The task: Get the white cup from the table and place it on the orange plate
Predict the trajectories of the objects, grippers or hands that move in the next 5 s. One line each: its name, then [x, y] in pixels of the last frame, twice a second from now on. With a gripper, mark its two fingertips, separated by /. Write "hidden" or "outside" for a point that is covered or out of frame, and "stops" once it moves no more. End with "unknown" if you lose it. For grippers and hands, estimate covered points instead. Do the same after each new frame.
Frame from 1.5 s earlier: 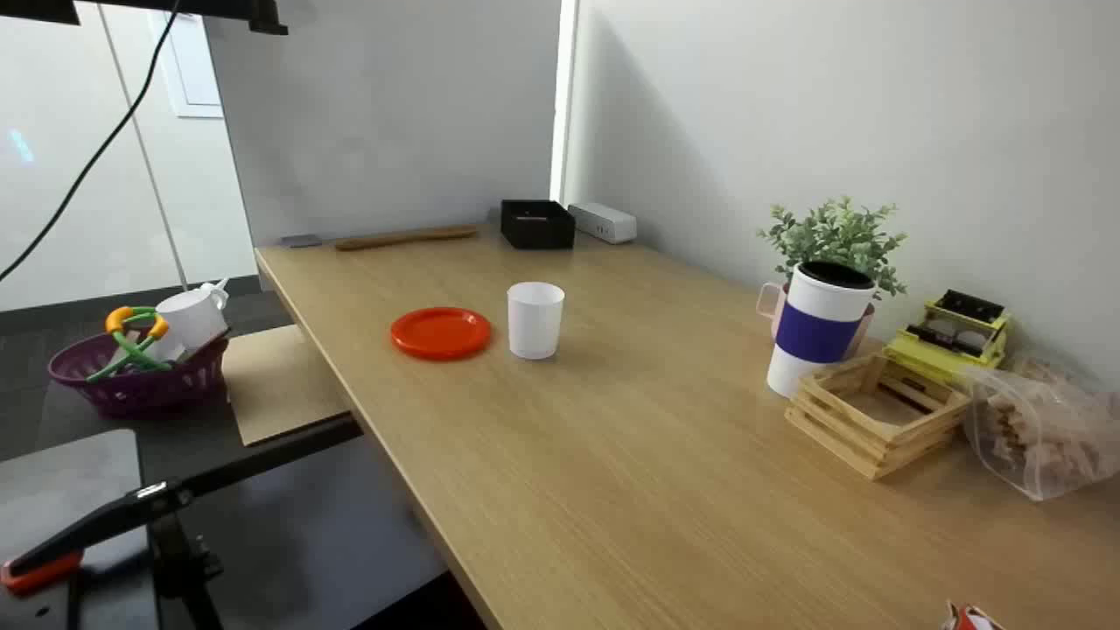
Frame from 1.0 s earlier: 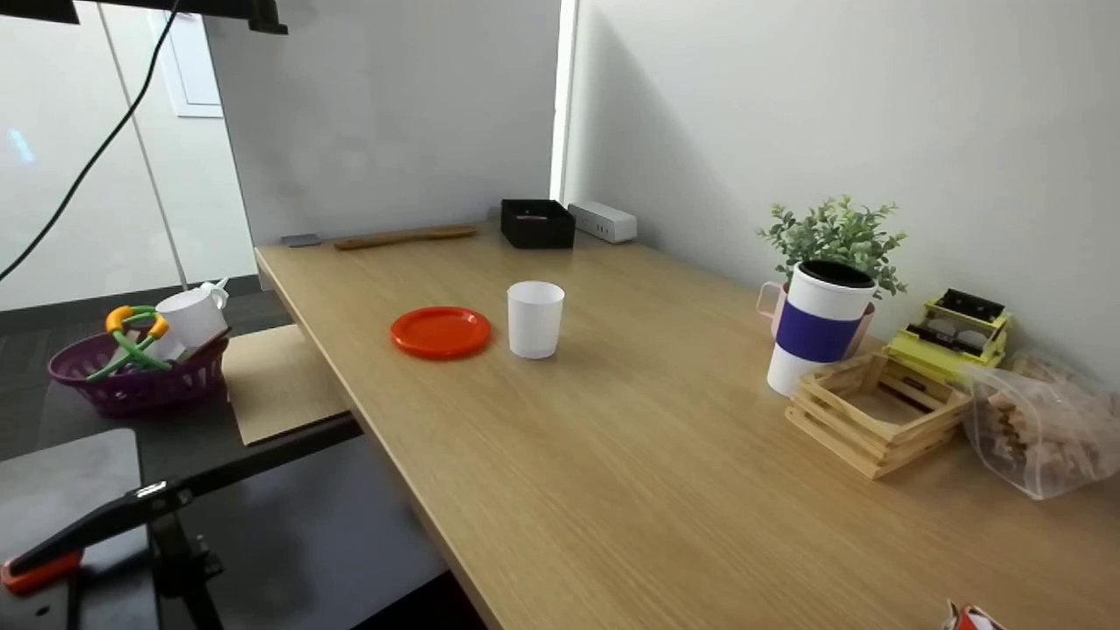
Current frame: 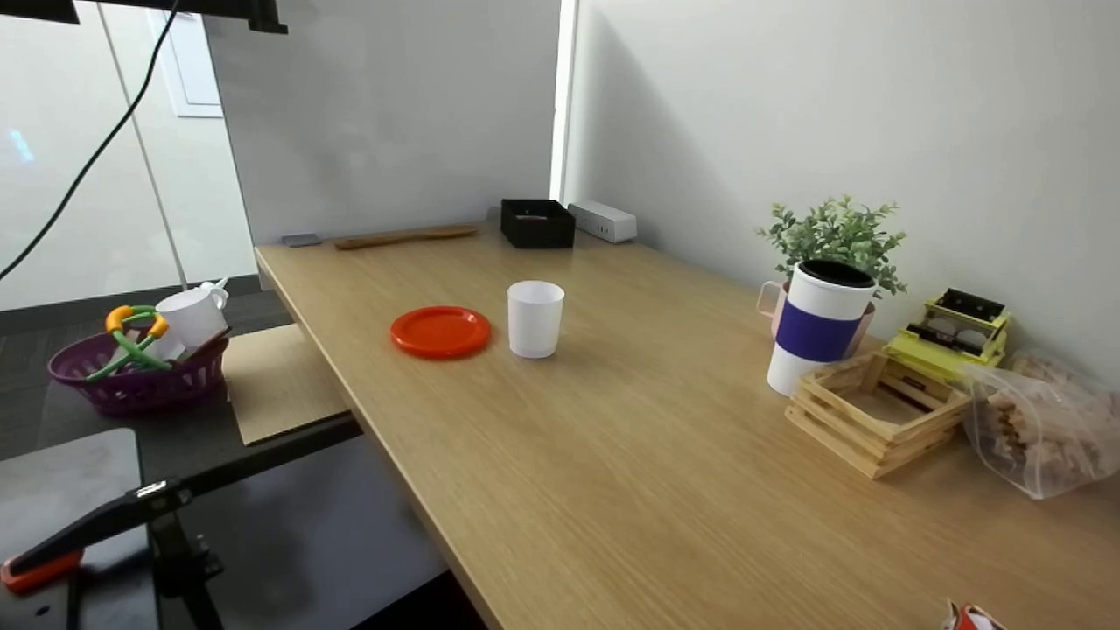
gripper: outside outside outside outside outside outside [600, 46]/[504, 11] [578, 89]/[493, 48] [578, 91]/[493, 50] [560, 139]/[483, 96] [543, 192]/[475, 143]

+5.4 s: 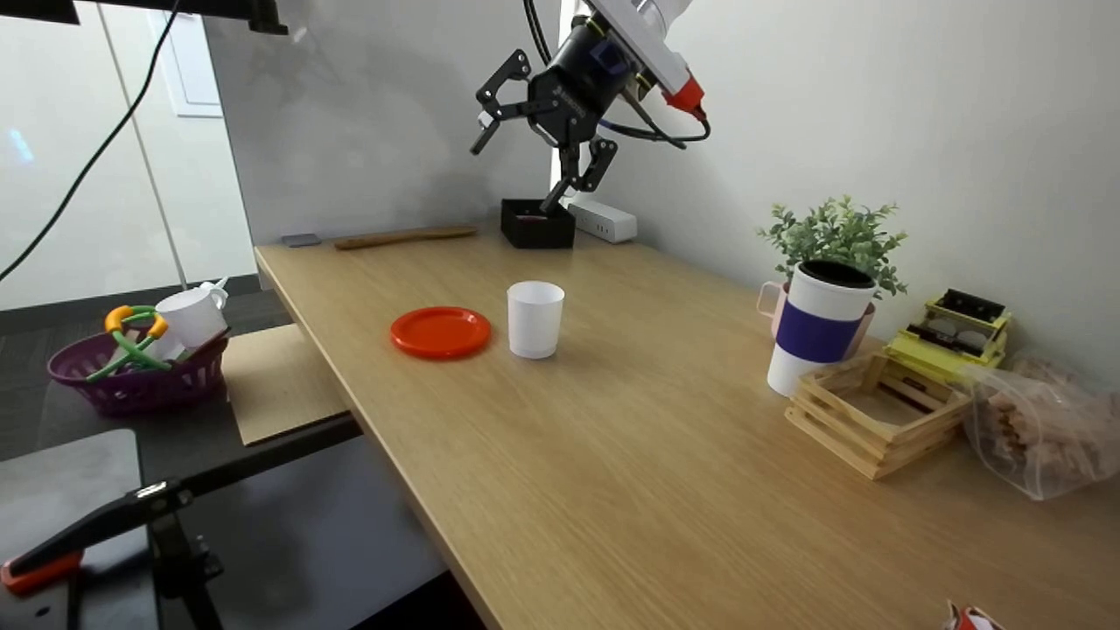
white cup: [535, 320] [535, 320] [535, 320] [535, 320] [535, 320] [535, 320] [535, 320] [535, 320] [535, 320] [544, 316] [541, 296]
gripper: [543, 210]/[479, 159] [580, 220]/[516, 183] [592, 242]/[534, 222] [584, 253]/[530, 236] [593, 251]/[539, 238] [590, 272]/[538, 261] [592, 298]/[543, 287] [597, 303]/[550, 292] [595, 314]/[551, 301] [583, 318]/[563, 312] [567, 295]/[565, 294]

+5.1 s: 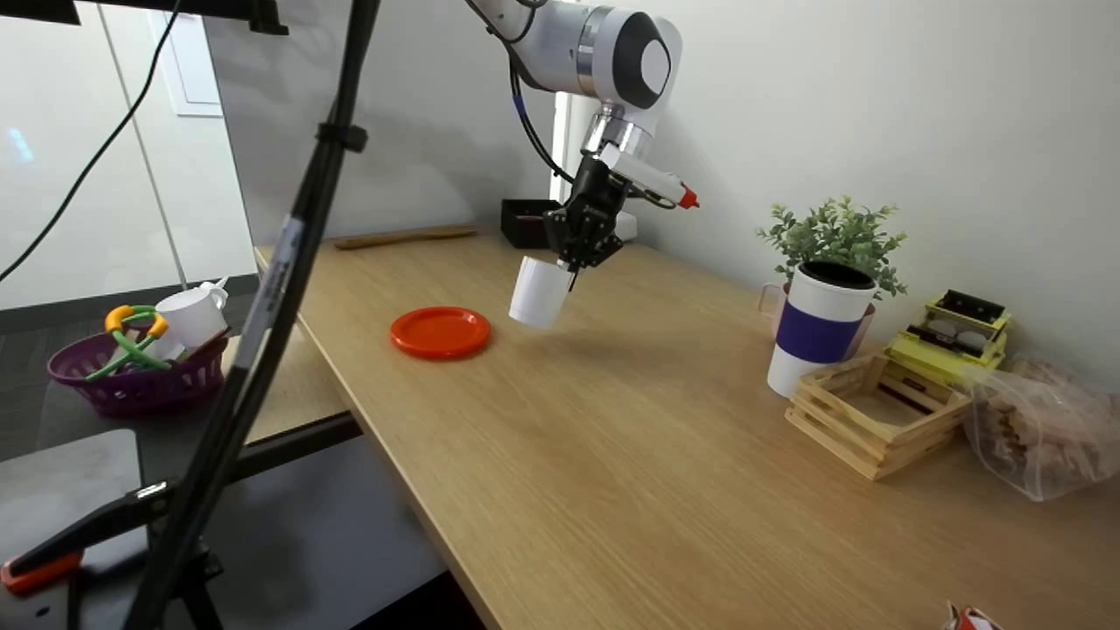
white cup: [541, 292] [521, 253] [520, 258] [521, 267] [516, 273] [496, 275] [478, 279] [465, 280] [452, 278] [449, 269] [459, 277]
gripper: [564, 289]/[563, 288] [547, 251]/[545, 250] [542, 257]/[541, 257] [546, 270]/[545, 270] [538, 252]/[537, 252] [515, 246]/[514, 247] [502, 258]/[501, 258] [489, 262]/[488, 262] [477, 261]/[476, 261] [472, 251]/[471, 251] [482, 262]/[481, 262]

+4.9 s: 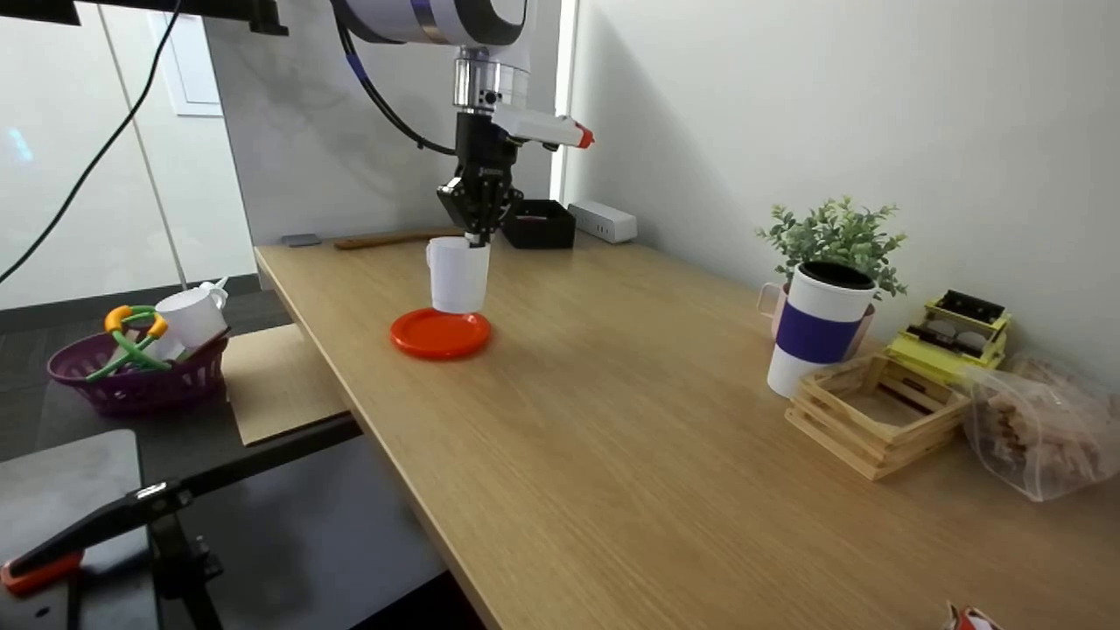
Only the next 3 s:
white cup: [459, 275] [460, 283] [446, 283] [445, 285] [446, 301] stops
gripper: [480, 258]/[480, 259] [482, 269]/[481, 270] [467, 270]/[466, 271] [465, 270]/[464, 271] [472, 269]/[456, 272] [478, 261]/[443, 265] [471, 246]/[422, 246]

